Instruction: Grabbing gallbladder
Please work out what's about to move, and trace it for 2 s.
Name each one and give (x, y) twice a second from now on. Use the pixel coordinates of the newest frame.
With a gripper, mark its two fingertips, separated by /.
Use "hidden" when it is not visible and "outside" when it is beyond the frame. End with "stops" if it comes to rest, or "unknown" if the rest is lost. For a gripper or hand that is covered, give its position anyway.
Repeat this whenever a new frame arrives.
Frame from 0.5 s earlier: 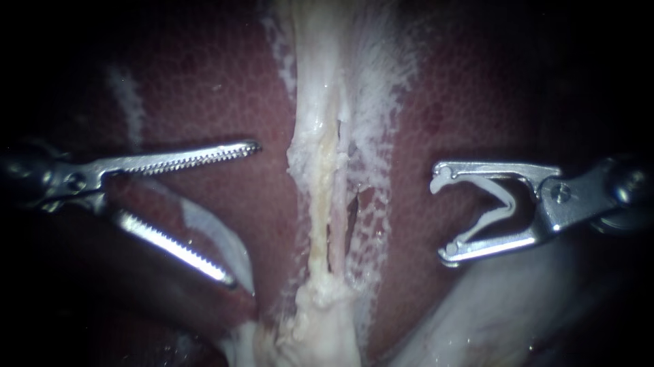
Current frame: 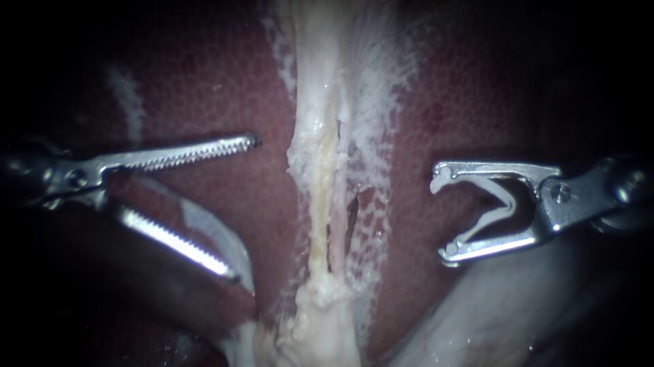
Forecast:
left gripper: (260, 140)/(238, 279) (268, 125)/(263, 258) (281, 128)/(287, 242) (305, 139)/(310, 216) (319, 144)/(323, 185)

